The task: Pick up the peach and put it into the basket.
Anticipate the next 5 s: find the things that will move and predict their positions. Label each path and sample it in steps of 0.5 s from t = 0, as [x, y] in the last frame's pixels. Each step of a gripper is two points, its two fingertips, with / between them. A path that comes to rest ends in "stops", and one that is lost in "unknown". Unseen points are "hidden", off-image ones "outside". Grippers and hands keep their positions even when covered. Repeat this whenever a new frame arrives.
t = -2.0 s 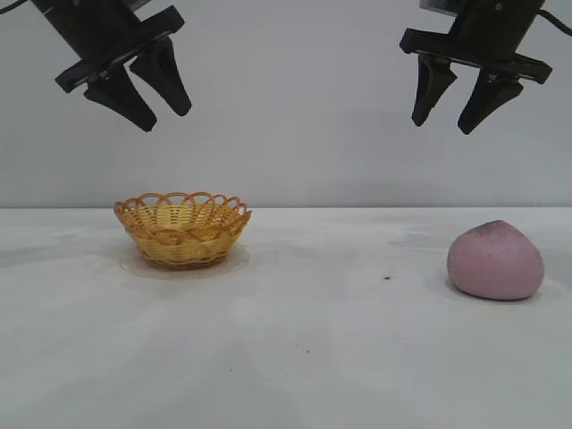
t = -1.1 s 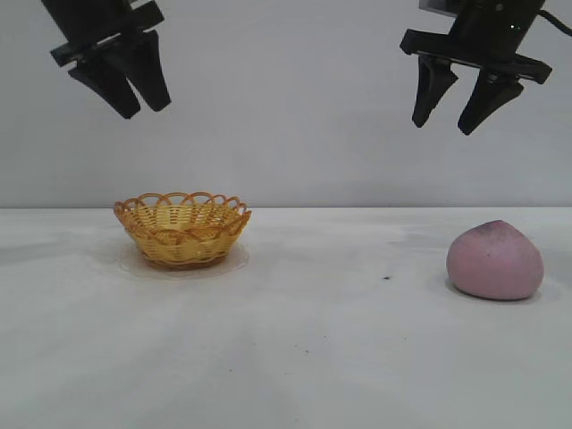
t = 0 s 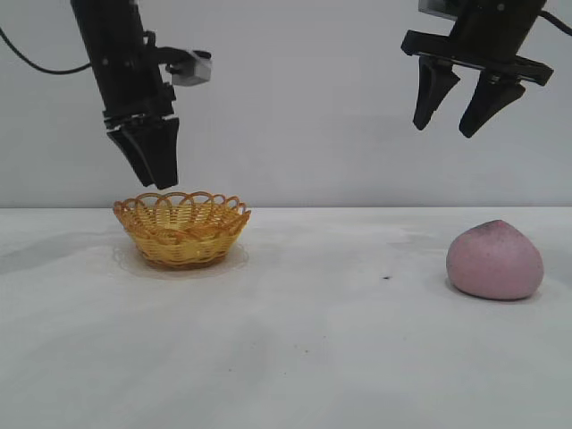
yellow wicker basket: [182, 230] [181, 228] [199, 217] [236, 128] [266, 135] [290, 217] [289, 245] [287, 260] [302, 259] stops
robot's left gripper: [159, 189]/[169, 192] [170, 221]/[175, 225] [168, 199]/[168, 199] [180, 113]/[180, 113] [193, 151]/[193, 151] [208, 224]/[208, 224] [205, 254]/[205, 254] [193, 289]/[230, 264] [202, 230]/[257, 196] [98, 214]/[141, 209] [18, 123]/[53, 132]

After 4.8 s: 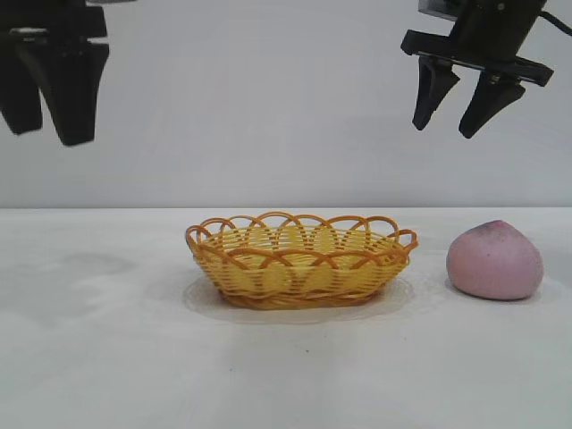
robot's left gripper: [29, 136]/[62, 145] outside outside outside stops
robot's right gripper: [421, 133]/[453, 140] [422, 135]/[454, 141] [422, 135]/[454, 142] [422, 135]/[454, 142] [423, 137]/[455, 144] [425, 140]/[458, 147] [440, 151]/[468, 158] [462, 161]/[483, 166] [445, 152]/[472, 155] [514, 186]/[545, 188] [480, 225]/[511, 227]

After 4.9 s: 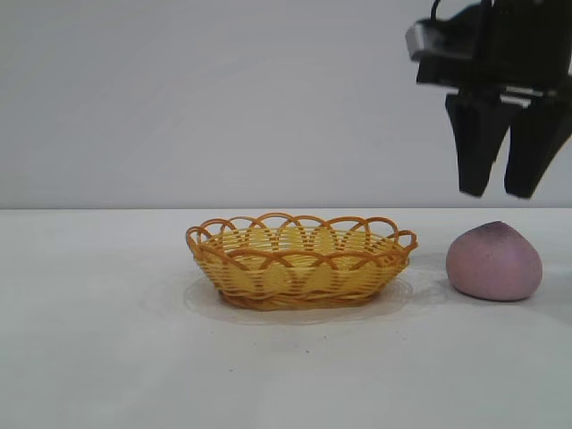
pink peach: [495, 262] [493, 250] [448, 166] [354, 133] [306, 192] [299, 240] [299, 246] stops
robot's right gripper: [479, 199]/[509, 201] [491, 260]/[499, 260] [469, 151]/[469, 151] [357, 103]/[357, 103] [299, 192]/[301, 192] [290, 201]/[319, 209] [368, 148]/[397, 152] [515, 135]/[548, 135] outside outside outside

